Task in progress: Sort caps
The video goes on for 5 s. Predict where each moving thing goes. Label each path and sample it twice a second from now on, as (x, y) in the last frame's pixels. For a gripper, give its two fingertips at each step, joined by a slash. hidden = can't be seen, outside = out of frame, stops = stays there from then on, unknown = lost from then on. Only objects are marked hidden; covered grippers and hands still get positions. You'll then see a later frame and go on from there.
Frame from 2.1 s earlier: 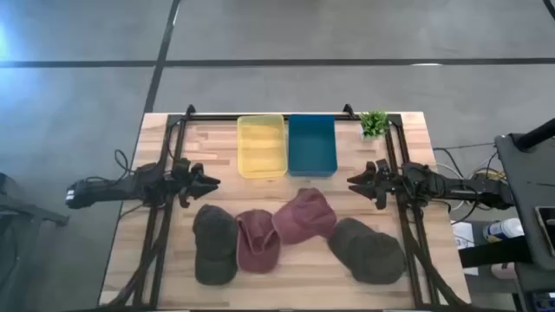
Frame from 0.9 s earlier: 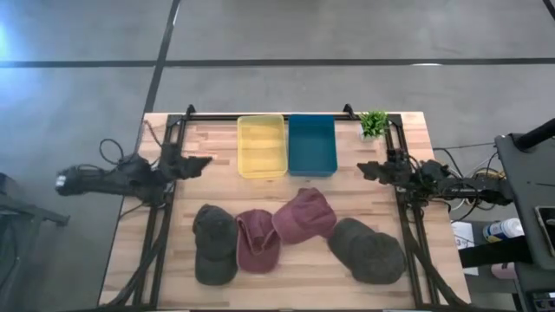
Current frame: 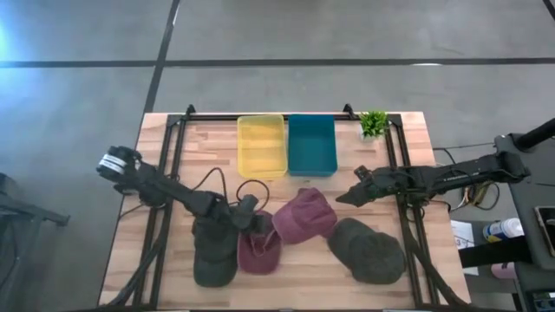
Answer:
maroon cap: (305, 216) (308, 216) (311, 216) (313, 215) (316, 213) (318, 212) (313, 209) (297, 186) (295, 189) (294, 194) (293, 199)
maroon cap with strap: (258, 243) (266, 248) (270, 251) (272, 248) (274, 244) (276, 240) (277, 240) (274, 238) stops
robot's left gripper: (270, 229)/(274, 230) (280, 231)/(285, 230) (282, 228)/(287, 227) (283, 233)/(288, 231) (293, 222)/(298, 220) (294, 212)/(298, 210) (306, 211)/(307, 211) (287, 193)/(287, 193) (279, 196)/(279, 197) (273, 191)/(273, 192) (274, 216)/(273, 216)
robot's right gripper: (335, 201)/(339, 199) (330, 206)/(338, 203) (330, 210)/(338, 206) (331, 213)/(339, 208) (331, 220)/(338, 215) (329, 223)/(335, 219) (321, 221)/(326, 216) (331, 212)/(335, 203) (333, 192)/(337, 184) (336, 184)/(342, 179) (329, 174)/(337, 169)

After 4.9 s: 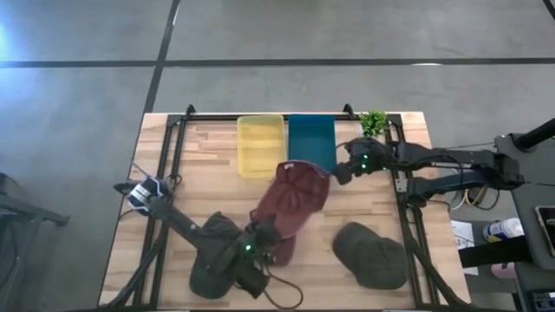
maroon cap: (293, 198) (292, 205) (297, 206) (300, 211) (304, 215) (303, 216) (299, 215) (296, 213) (293, 213) (292, 213) (300, 213)
maroon cap with strap: (273, 237) (273, 237) (273, 237) (273, 236) (273, 235) (271, 235) (268, 236) (265, 237) (262, 237) stops
robot's left gripper: (274, 214)/(274, 214) (273, 221)/(273, 221) (285, 219)/(285, 220) (295, 220)/(295, 220) (297, 223)/(296, 223) (297, 221)/(297, 221) (291, 217)/(291, 218) (286, 223)/(286, 224) (283, 225)/(283, 226) (286, 223)/(285, 224) (298, 229)/(298, 230)
robot's right gripper: (330, 173)/(338, 169) (320, 181)/(325, 178) (309, 198)/(314, 194) (306, 218)/(312, 214) (305, 226)/(309, 221) (304, 228)/(308, 223) (318, 211)/(323, 204) (308, 210)/(314, 203) (306, 210)/(313, 202) (315, 199)/(321, 192) (304, 204)/(309, 196)

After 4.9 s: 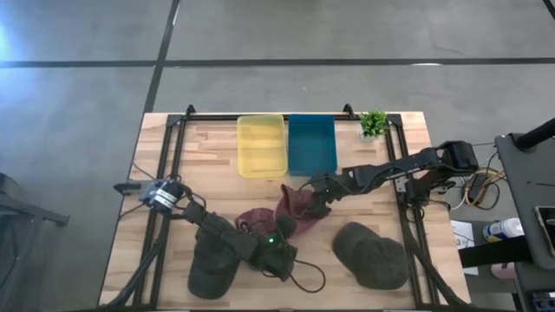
maroon cap: (298, 212) (304, 218) (303, 217) (303, 216) (302, 216) (301, 216) (301, 216) (301, 216) (302, 216) (304, 220) (304, 222)
robot's left gripper: (294, 224)/(293, 225) (294, 228)/(293, 229) (294, 226)/(293, 227) (293, 226)/(292, 228) (294, 222)/(294, 224) (287, 227)/(285, 232) (270, 238)/(268, 245) (299, 184)/(302, 194) (303, 203)/(306, 212) (291, 199)/(294, 207) (285, 208)/(286, 219)
robot's right gripper: (306, 204)/(311, 196) (304, 206)/(310, 198) (304, 203)/(308, 194) (313, 214)/(317, 205) (313, 215)/(317, 206) (315, 213)/(319, 204) (316, 212)/(319, 202) (319, 217)/(322, 207) (323, 224)/(327, 215) (330, 240)/(334, 230) (323, 232)/(325, 221)

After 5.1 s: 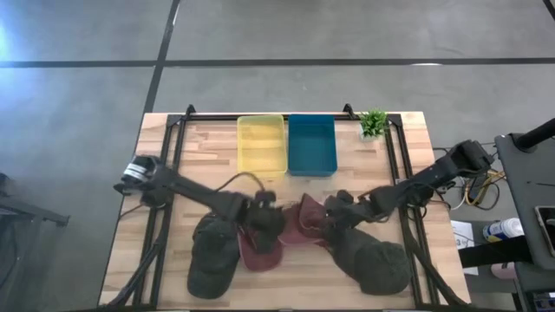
robot's left gripper: (278, 223)/(278, 233) (283, 237)/(284, 247) (291, 230)/(291, 240) (290, 235)/(290, 246) (293, 238)/(292, 248) (297, 236)/(296, 246) (296, 241)/(295, 251) (293, 230)/(290, 239) (292, 231)/(292, 240) (293, 230)/(293, 238) (294, 225)/(296, 234)
robot's right gripper: (320, 226)/(324, 215) (316, 233)/(319, 223) (314, 235)/(316, 224) (330, 237)/(330, 225) (333, 254)/(333, 241) (327, 255)/(327, 243) (322, 253)/(323, 241) stops

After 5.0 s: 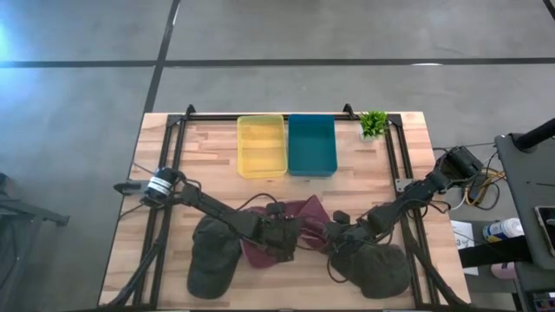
maroon cap: (306, 224) (307, 228) (314, 240) (309, 227) (303, 213) (300, 199) (304, 185) (308, 185) (309, 176) (309, 159) (310, 145)
dark gray cap: (372, 266) (372, 266) (375, 278) stops
robot's left gripper: (294, 225)/(296, 234) (293, 237)/(293, 238) (307, 253)/(307, 253) (301, 254)/(300, 255) (288, 237)/(288, 237) (282, 205)/(282, 205) (281, 195)/(281, 195) (284, 195)/(284, 195) (288, 190)/(288, 191) (287, 160)/(293, 166) (285, 167)/(293, 175)
robot's right gripper: (323, 252)/(324, 241) (324, 254)/(325, 242) (317, 259)/(316, 247) (326, 257)/(322, 244) (340, 233)/(335, 220) (343, 218)/(343, 203) (337, 199)/(338, 185) (331, 202)/(331, 188) (327, 191)/(327, 190) (326, 156)/(326, 155) (322, 132)/(322, 131)

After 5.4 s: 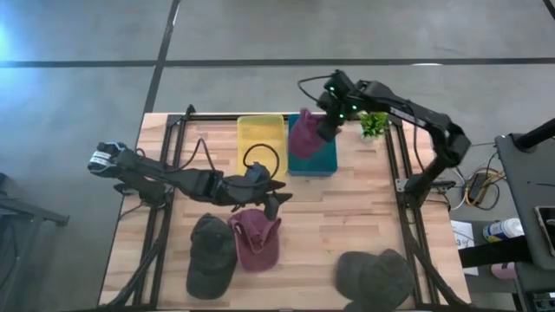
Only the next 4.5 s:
robot's left gripper: (286, 184)/(292, 193) (284, 184)/(291, 194) (284, 184)/(291, 194) (284, 183)/(291, 194) (279, 177)/(286, 188) (271, 174)/(279, 185) (270, 167)/(279, 177) (270, 167)/(279, 177) (266, 169)/(274, 180) (257, 211)/(257, 224)
robot's right gripper: (319, 129)/(320, 128) (314, 132)/(314, 132) (303, 130)/(303, 129) (304, 134)/(306, 129) (305, 124)/(308, 115) (331, 112)/(338, 102) (339, 130)/(343, 121) (327, 128)/(329, 121) (329, 129)/(331, 122) (329, 132)/(333, 124)

